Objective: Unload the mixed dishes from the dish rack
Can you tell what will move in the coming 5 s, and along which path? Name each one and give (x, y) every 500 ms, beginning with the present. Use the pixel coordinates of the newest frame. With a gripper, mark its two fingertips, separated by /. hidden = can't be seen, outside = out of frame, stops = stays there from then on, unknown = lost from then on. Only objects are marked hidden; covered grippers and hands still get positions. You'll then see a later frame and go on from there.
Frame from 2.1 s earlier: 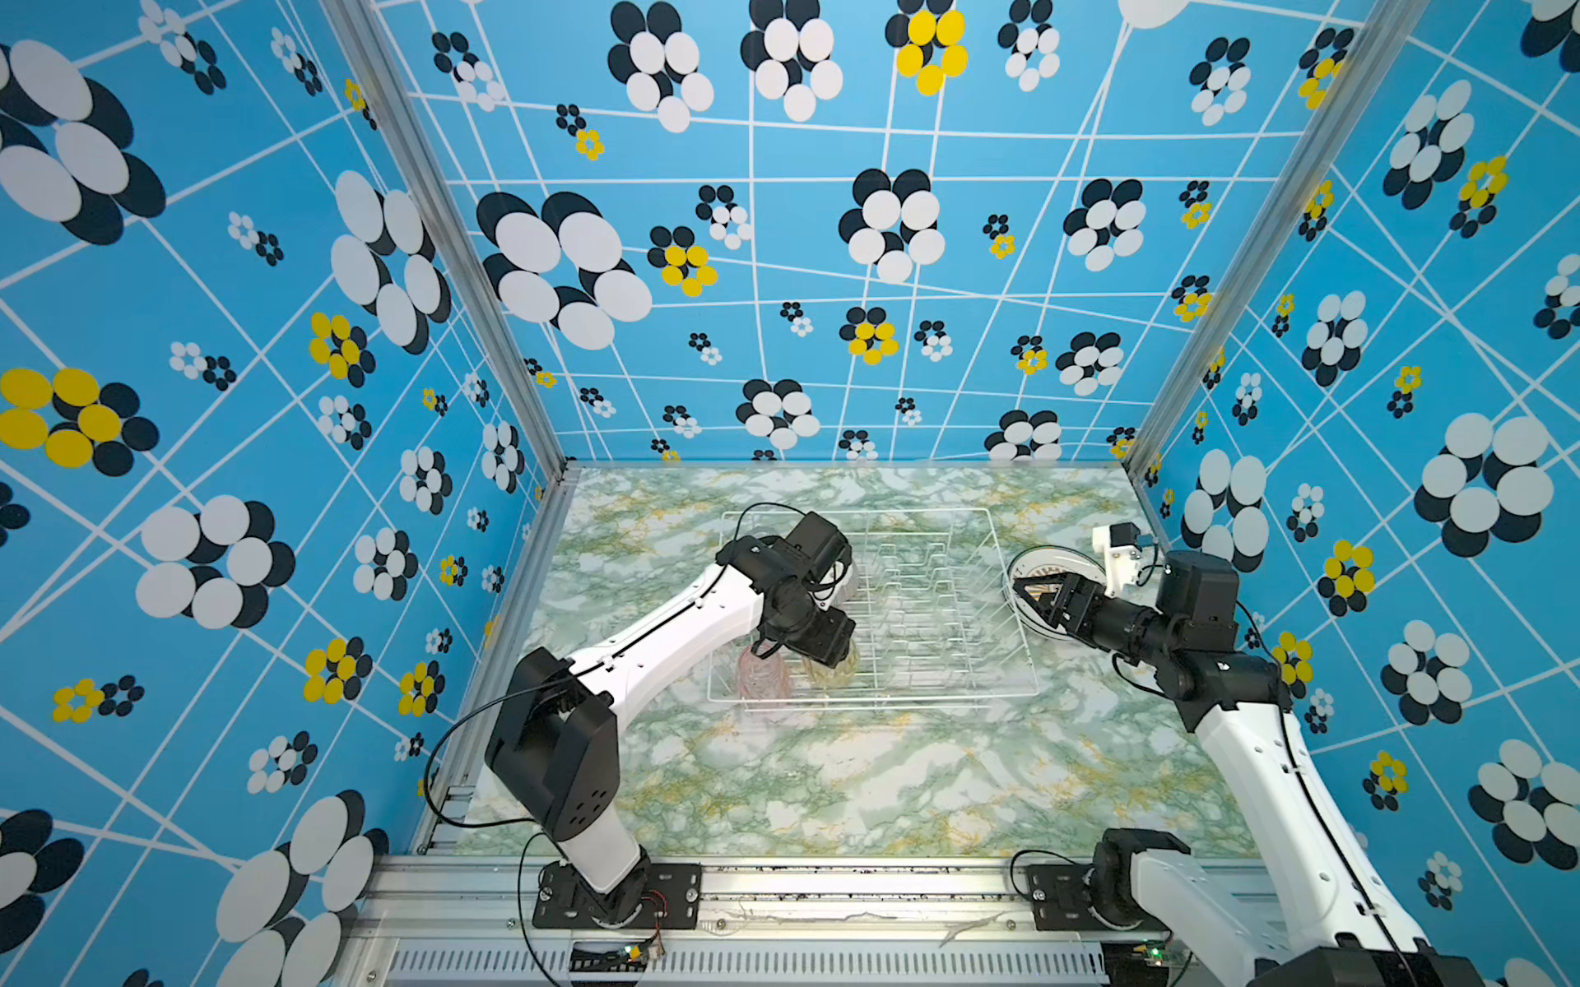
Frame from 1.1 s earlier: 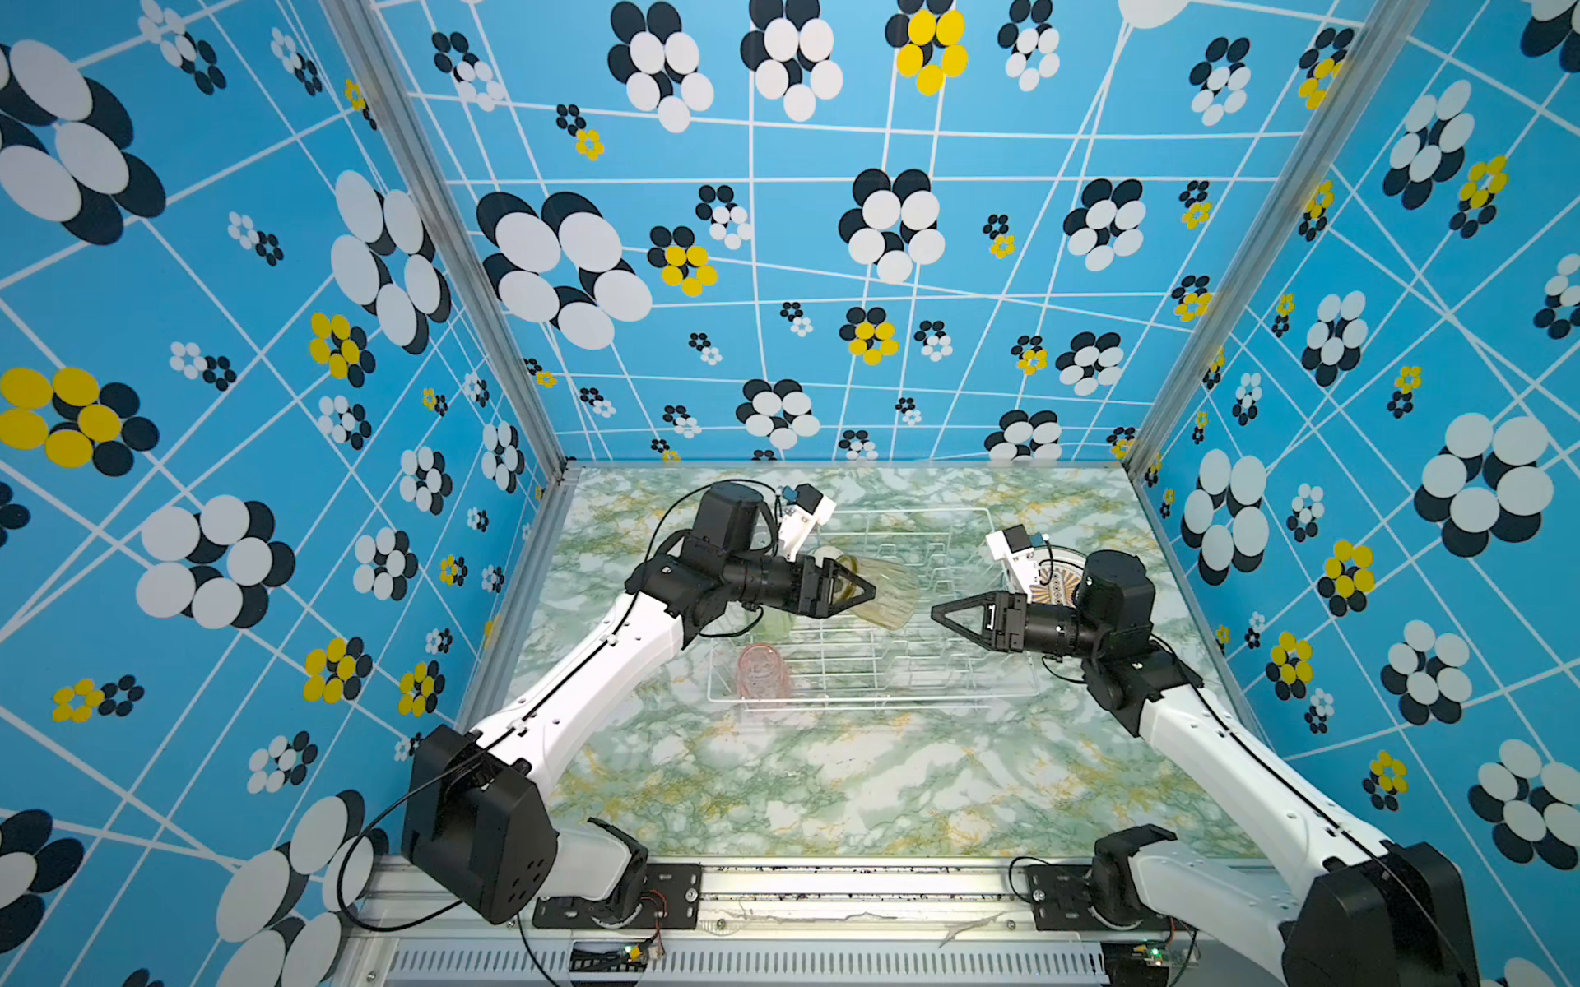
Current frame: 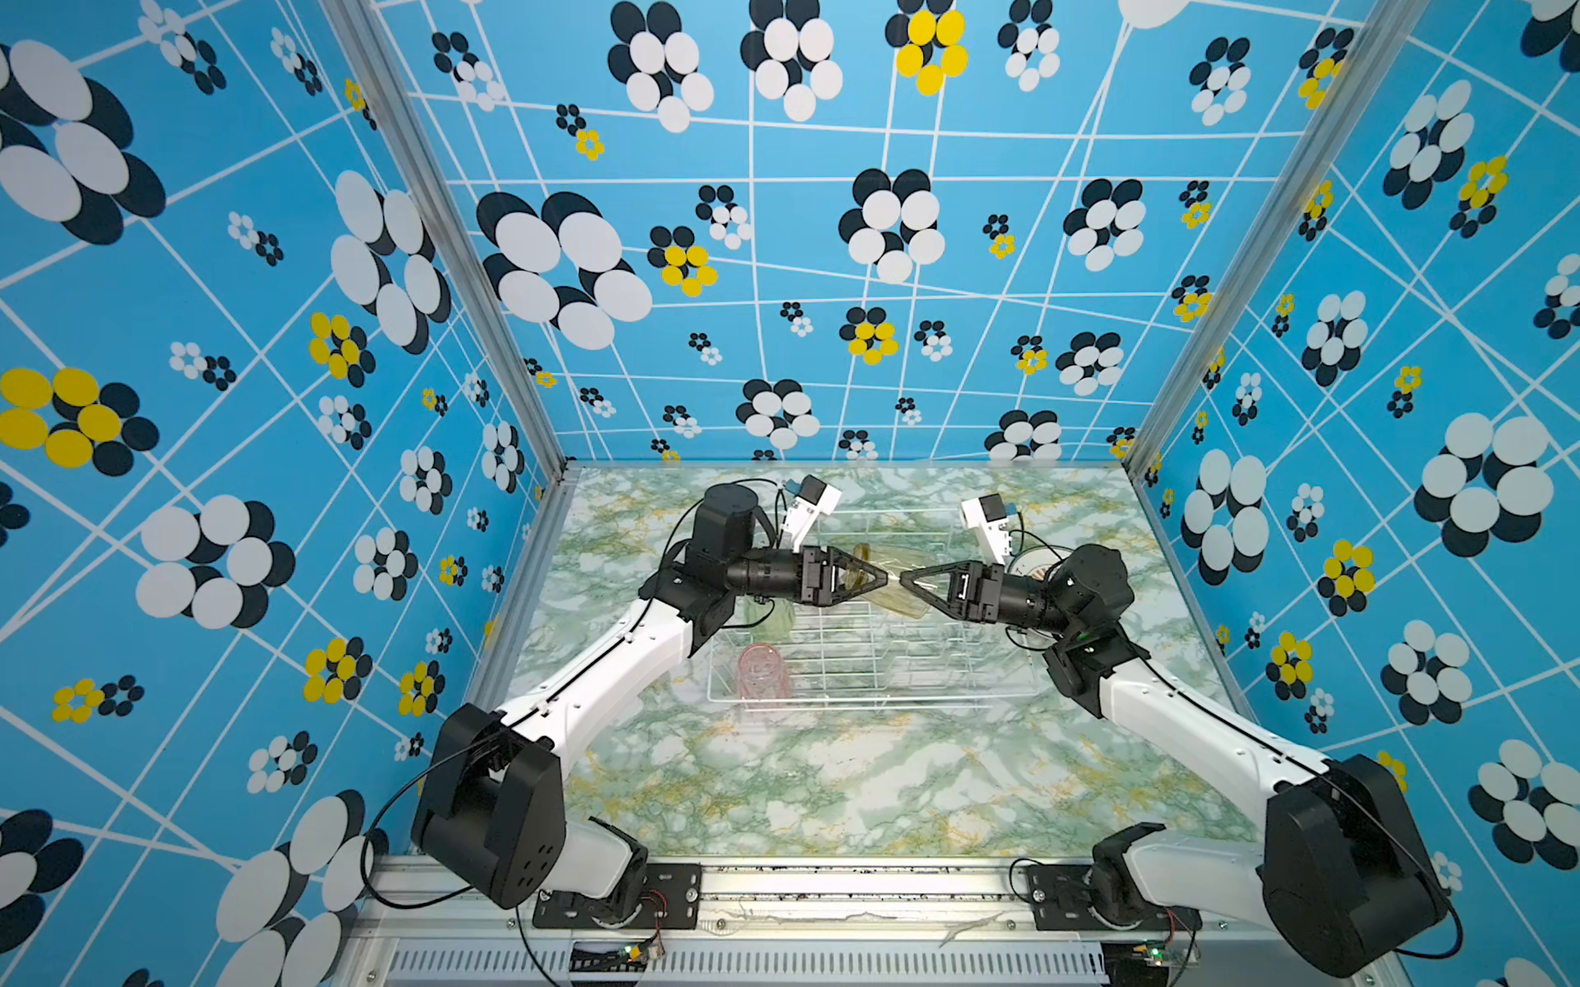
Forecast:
yellow translucent cup: (889, 582) (889, 580) (923, 570) (978, 691) hidden hidden hidden hidden hidden hidden hidden
robot's left gripper: (869, 577)/(886, 578) (862, 580)/(882, 582) (832, 589)/(866, 596) (721, 615)/(779, 629) (704, 641)/(763, 656) (711, 641)/(769, 656) (712, 644)/(770, 659) (714, 649)/(772, 664) (717, 652)/(775, 669) (722, 660)/(779, 679) (734, 664)/(786, 683)
robot's right gripper: (902, 578)/(900, 579) (895, 573)/(894, 573) (918, 573)/(919, 572) (969, 707)/(972, 706) (991, 791)/(995, 789) (964, 775)/(968, 773) (955, 763)/(958, 762) (954, 762)/(957, 761) (943, 764)/(974, 750) (945, 754)/(980, 738) (938, 751)/(974, 734)

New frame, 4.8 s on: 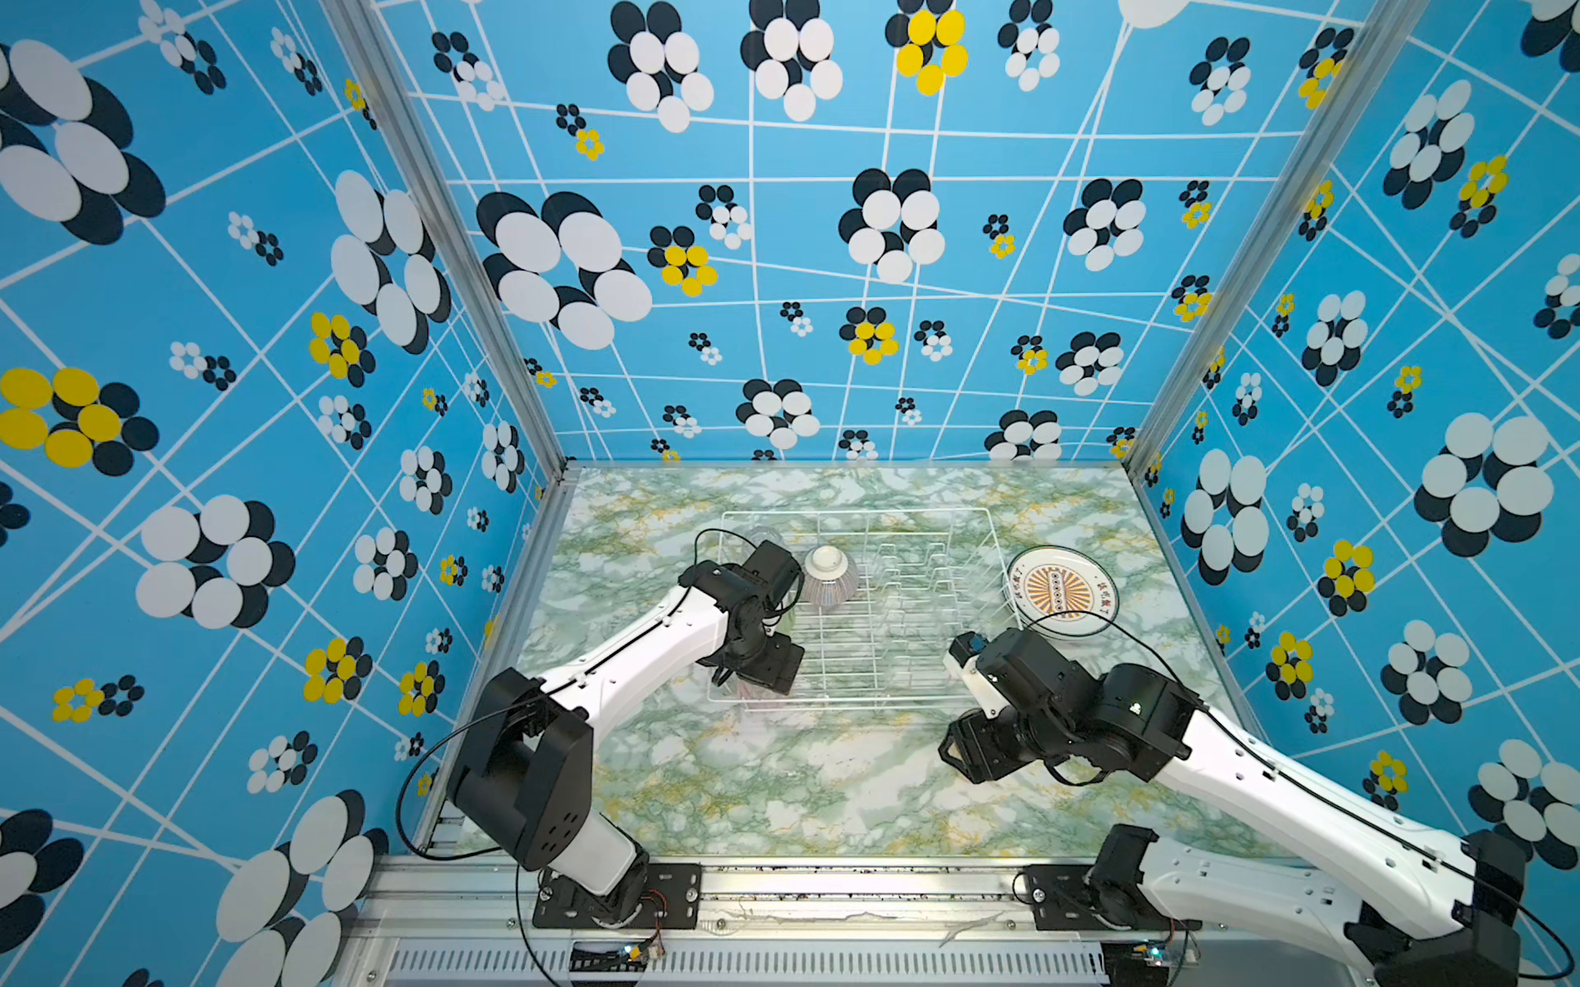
pink translucent cup: (763, 674) (763, 674) (772, 672) (800, 664) (840, 636) (856, 618) (868, 606) (878, 604) (897, 616) (907, 677) (905, 743)
robot's left gripper: (729, 662)/(785, 682) (737, 667)/(783, 685) (748, 669)/(793, 683) (775, 654)/(817, 661) (820, 621)/(850, 625) (843, 614)/(864, 614) (864, 607)/(878, 606) (869, 606)/(880, 606) (844, 597)/(867, 602) (760, 590)/(810, 603) (748, 592)/(801, 605)
robot's right gripper: (943, 754)/(978, 737) (936, 750)/(973, 732) (921, 730)/(956, 714) (894, 698)/(918, 687) (883, 663)/(893, 659) (876, 647)/(883, 641) (866, 626)/(869, 621) (867, 622)/(868, 620) (880, 629)/(881, 628) (894, 702)/(896, 700) (890, 778)/(892, 774)

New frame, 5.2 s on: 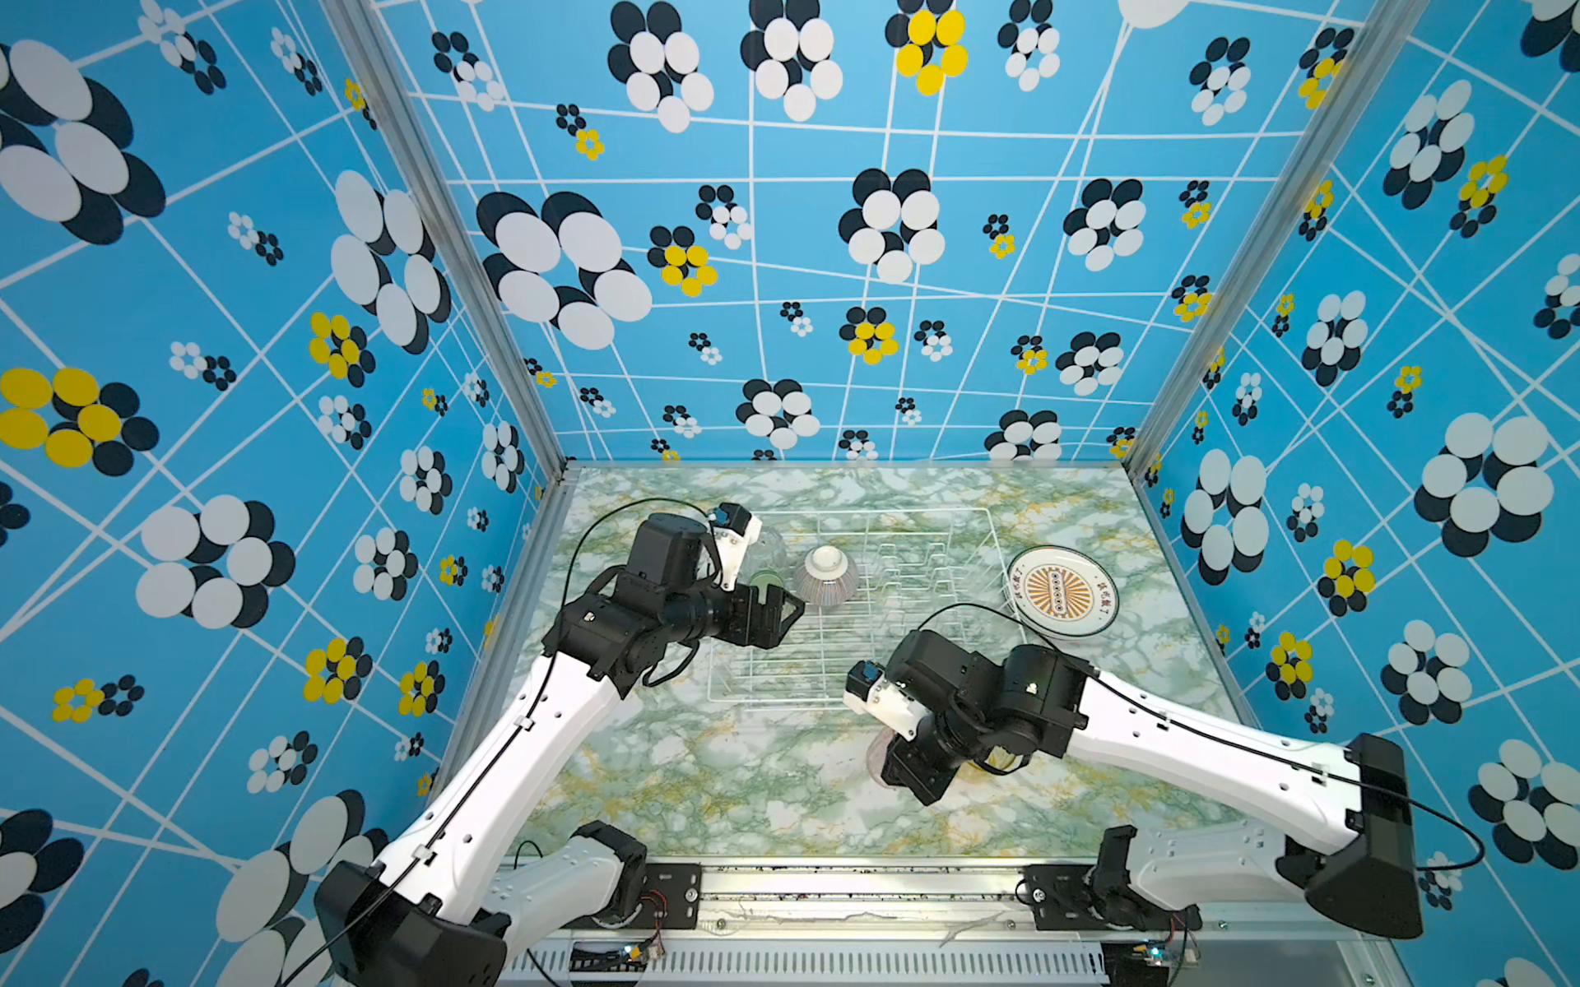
robot's left gripper: (749, 594)/(802, 607) (749, 595)/(802, 608) (746, 598)/(799, 611) (729, 612)/(786, 625) (723, 621)/(781, 634) (725, 618)/(785, 633) (735, 581)/(794, 596) (741, 586)/(795, 601) (747, 591)/(790, 603) (752, 595)/(794, 605) (775, 590)/(815, 594)
robot's right gripper: (887, 779)/(889, 776) (891, 786)/(893, 782) (897, 785)/(899, 782) (896, 784)/(899, 780) (889, 781)/(900, 766) (882, 768)/(906, 740) (895, 723)/(928, 689) (906, 709)/(943, 677) (905, 700)/(943, 672) (898, 682)/(934, 662) (880, 644)/(900, 638)

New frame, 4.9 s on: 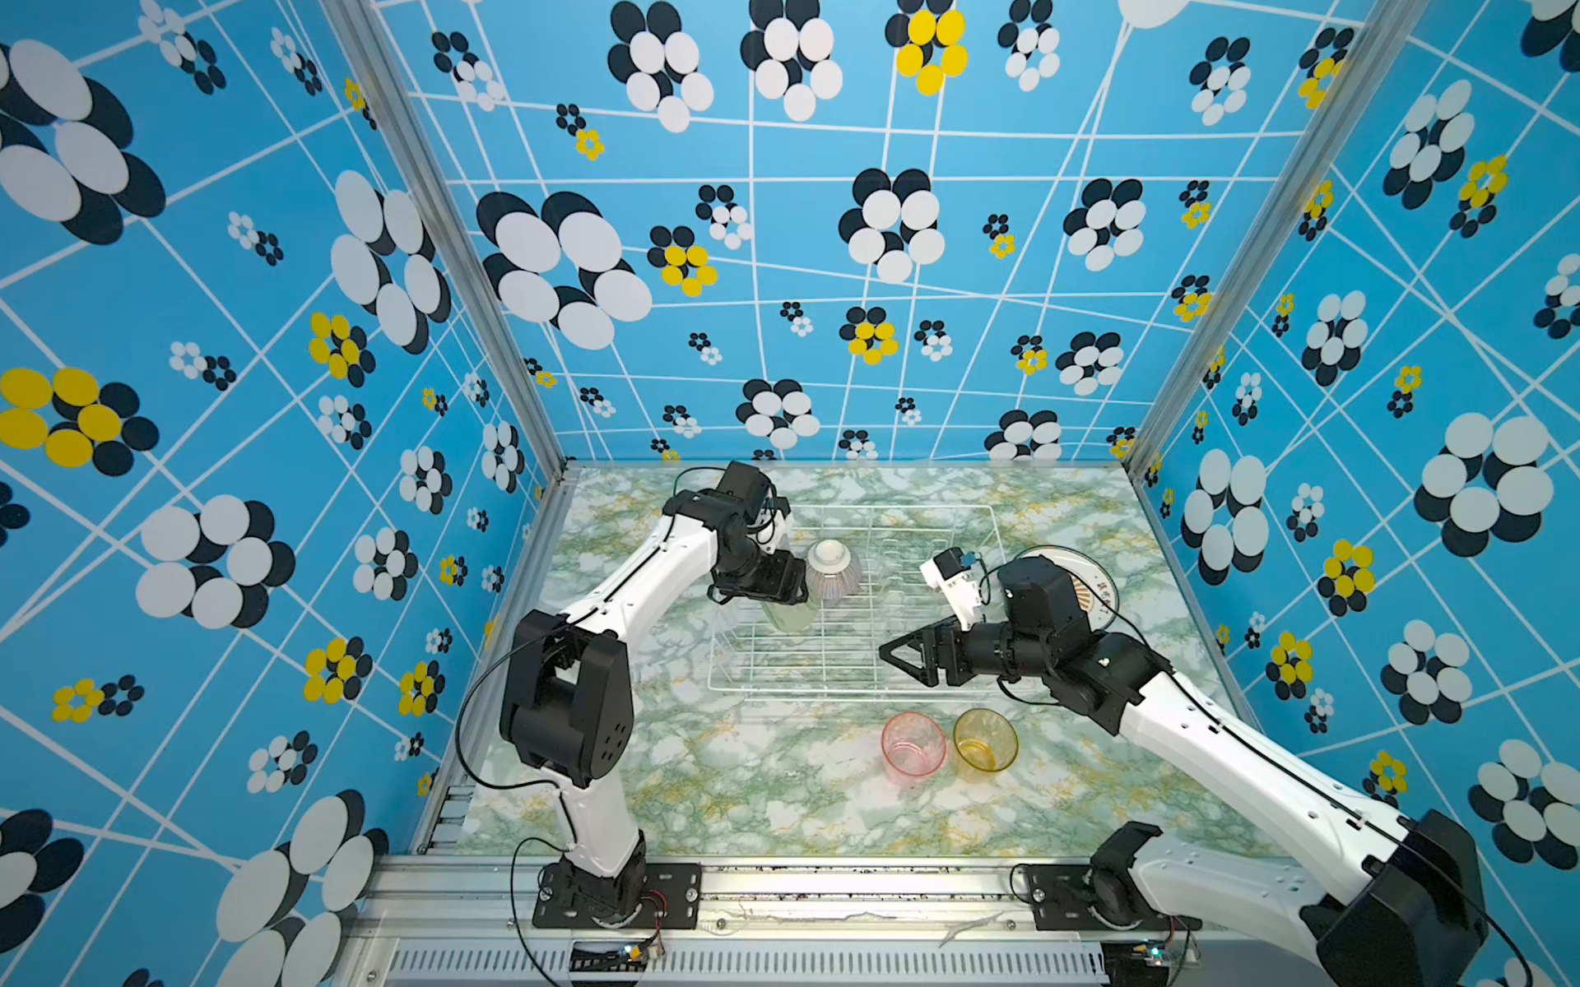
green translucent cup: (787, 600) (827, 591) (853, 583) (864, 577) (870, 576) (874, 590) (873, 639) (846, 740) stops
robot's left gripper: (763, 593)/(805, 598) (808, 579)/(840, 582) (836, 582)/(856, 579) (856, 575)/(870, 572) (864, 575)/(876, 572) (840, 574)/(864, 576) (764, 576)/(815, 580) (747, 585)/(802, 590) (741, 590)/(797, 596) stops
robot's right gripper: (881, 652)/(907, 642) (879, 626)/(888, 625) (878, 607)/(882, 604) (874, 590)/(875, 588) (874, 583)/(874, 582) (875, 587)/(876, 586) (859, 659)/(860, 657) (835, 768)/(837, 764) (830, 774)/(832, 770) (834, 779)/(836, 775) (830, 787)/(841, 760)

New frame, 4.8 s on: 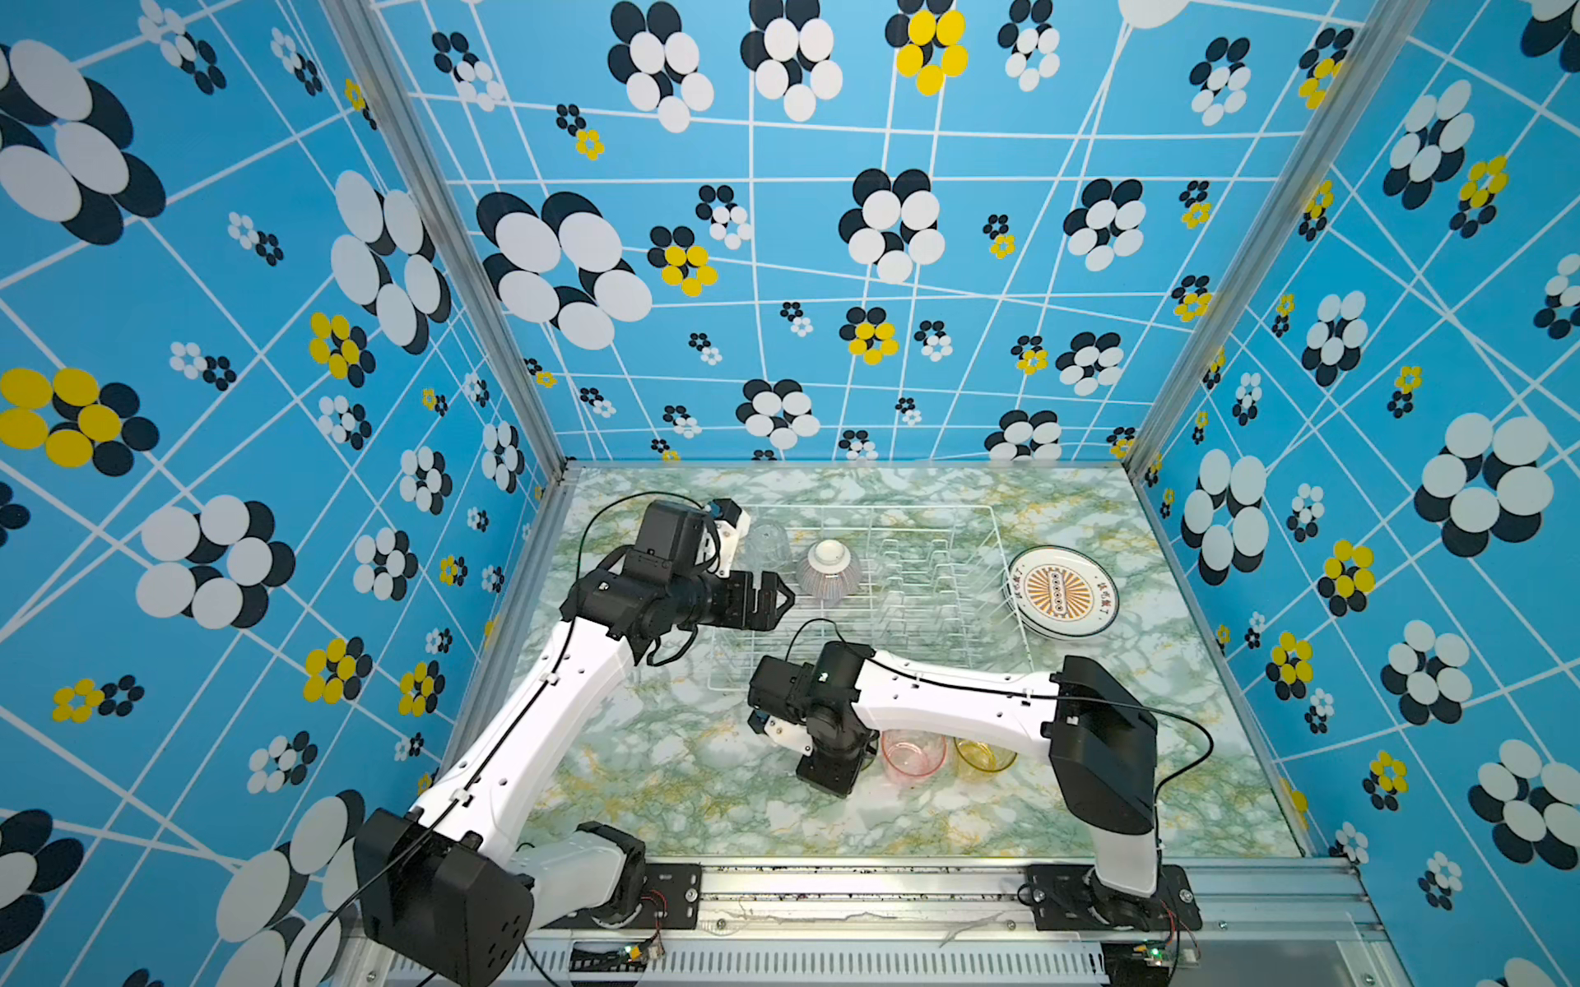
clear colourless cup: (768, 548) (768, 548) (768, 548) (768, 548) (768, 548) (766, 549) (770, 550) (799, 561) (829, 566) (847, 562) (866, 558)
robot's left gripper: (735, 595)/(792, 599) (731, 590)/(790, 594) (750, 546)/(808, 556) (739, 541)/(794, 550) (744, 549)/(793, 558) (749, 551)/(787, 557) (745, 559)/(784, 563) (782, 559)/(815, 556) (811, 562)/(836, 556) (831, 558)/(852, 554) (854, 562)/(873, 559)
robot's right gripper: (832, 785)/(838, 771) (831, 755)/(852, 713) (906, 638)/(950, 607) (918, 617)/(964, 593) (909, 609)/(954, 587) (907, 607)/(950, 587) (895, 610)/(934, 593) (881, 609)/(900, 603) (879, 594)/(886, 590) stops

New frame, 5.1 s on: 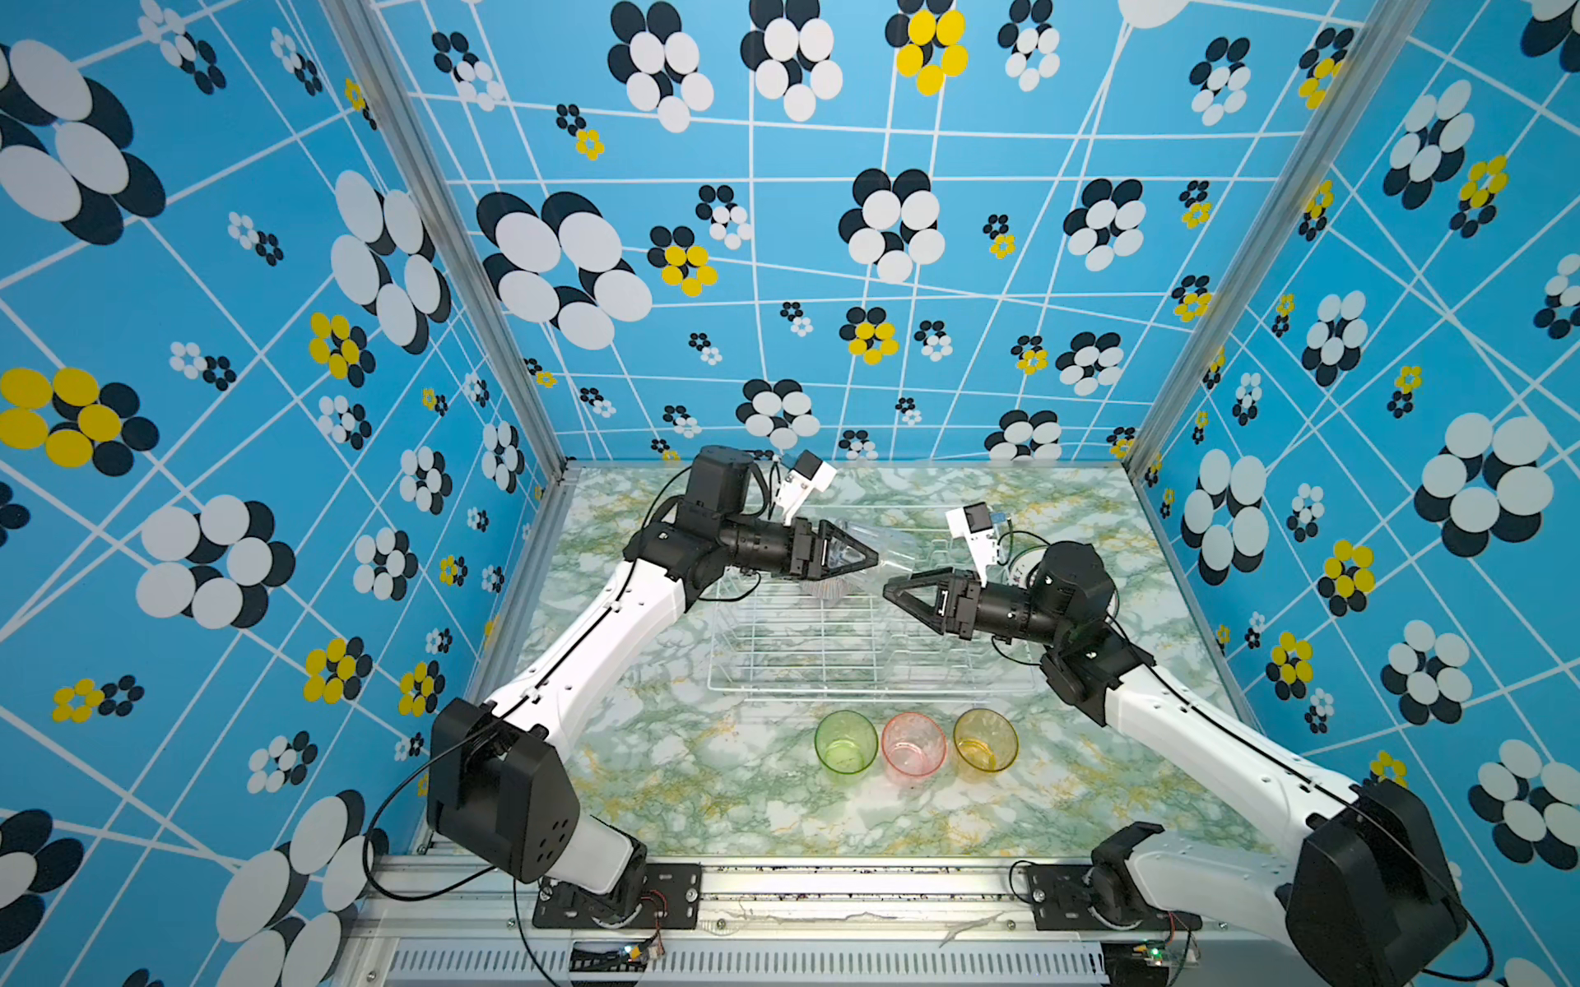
clear colourless cup: (872, 558) (887, 558) (893, 556) (889, 566) (852, 618) (816, 700) (793, 730) stops
robot's left gripper: (857, 561)/(876, 559) (875, 567)/(891, 564) (883, 563)/(896, 559) (869, 568)/(891, 567) (771, 563)/(815, 568) (740, 591)/(786, 594) (711, 588)/(764, 596) stops
robot's right gripper: (885, 590)/(888, 584) (891, 577)/(892, 571) (893, 572)/(893, 571) (889, 573)/(889, 572) (844, 641)/(845, 639) (791, 713)/(793, 710) (776, 738)/(778, 734) (758, 769)/(759, 764) (778, 776)/(779, 772) (779, 776)/(784, 759) (779, 760)/(790, 729)

